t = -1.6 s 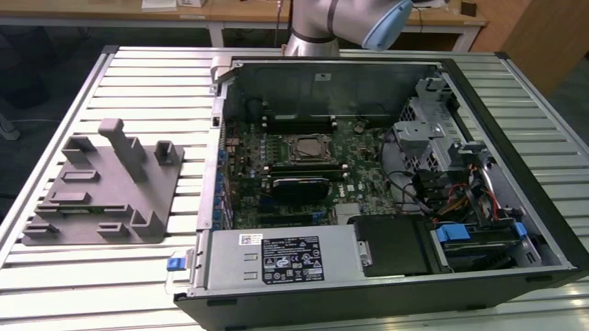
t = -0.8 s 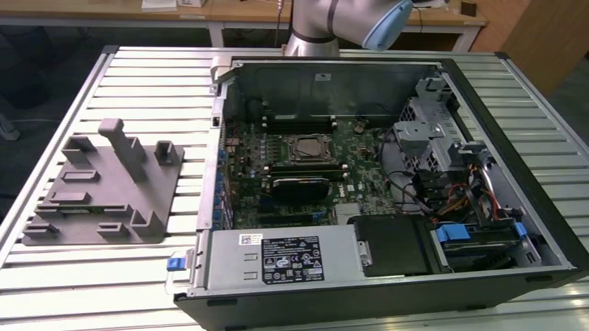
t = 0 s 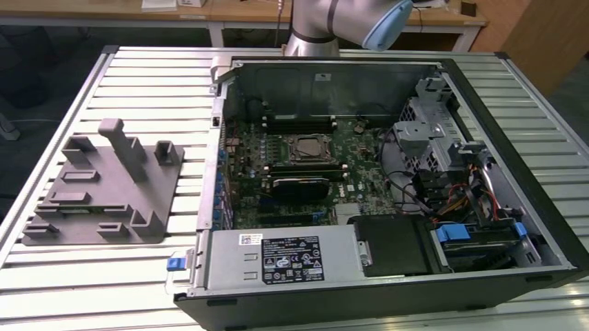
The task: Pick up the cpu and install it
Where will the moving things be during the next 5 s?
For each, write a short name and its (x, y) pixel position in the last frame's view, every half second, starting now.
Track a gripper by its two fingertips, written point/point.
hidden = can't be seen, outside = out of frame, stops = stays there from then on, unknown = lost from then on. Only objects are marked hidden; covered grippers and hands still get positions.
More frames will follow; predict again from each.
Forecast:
gripper: outside outside outside outside outside outside outside outside outside outside (335, 1)/(335, 1)

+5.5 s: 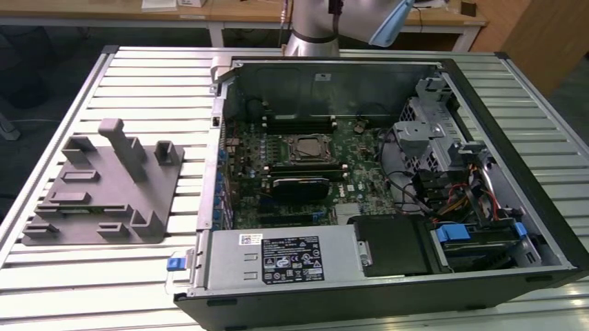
gripper: (335, 11)/(334, 11) (334, 20)/(333, 20) (333, 26)/(332, 26) (331, 32)/(331, 32) (330, 39)/(330, 39) (329, 44)/(329, 44) (329, 45)/(329, 45) (328, 50)/(328, 50) (328, 56)/(327, 56) (327, 62)/(326, 62) (326, 67)/(325, 67)

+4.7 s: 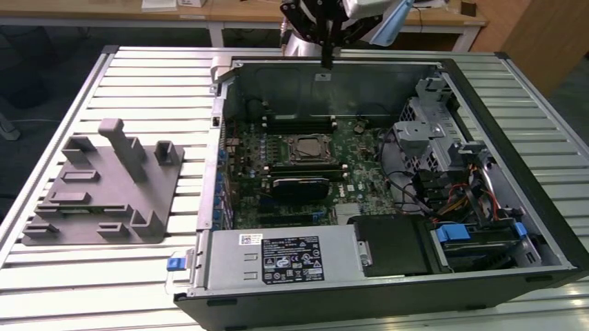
gripper: (326, 64)/(326, 64) (326, 69)/(325, 69) (325, 74)/(324, 74) (324, 79)/(324, 79) (323, 84)/(323, 84) (322, 89)/(322, 89) (321, 93)/(321, 93) (320, 97)/(320, 97) (320, 101)/(319, 101) (319, 105)/(318, 105) (317, 109)/(317, 109)

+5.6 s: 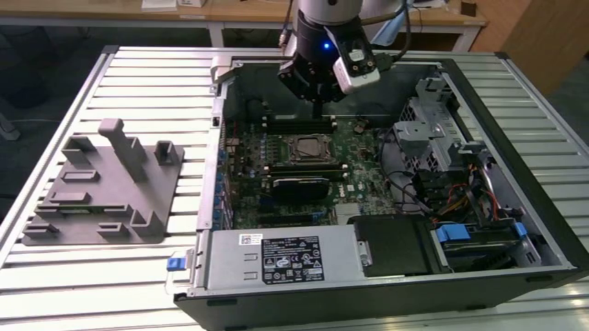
gripper: (316, 115)/(316, 115) (315, 119)/(315, 119) (315, 123)/(314, 123) (314, 126)/(314, 126) (314, 128)/(313, 128) (313, 128)/(313, 128) (313, 130)/(312, 130) stops

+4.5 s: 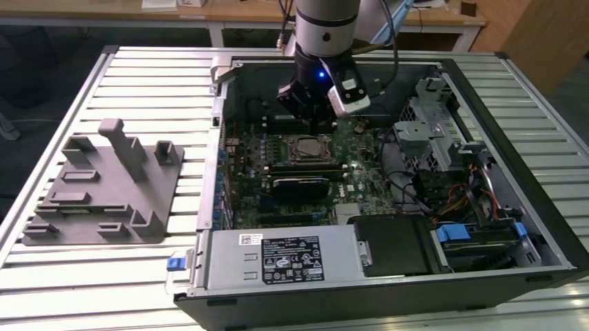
gripper: (312, 132)/(312, 132) (313, 134)/(312, 134) (313, 137)/(313, 137) (313, 141)/(313, 141) (311, 143)/(311, 143) (309, 147)/(308, 147) (307, 151)/(307, 151) (305, 152)/(305, 152) (305, 152)/(305, 152) (303, 154)/(302, 154) (300, 157)/(299, 157)

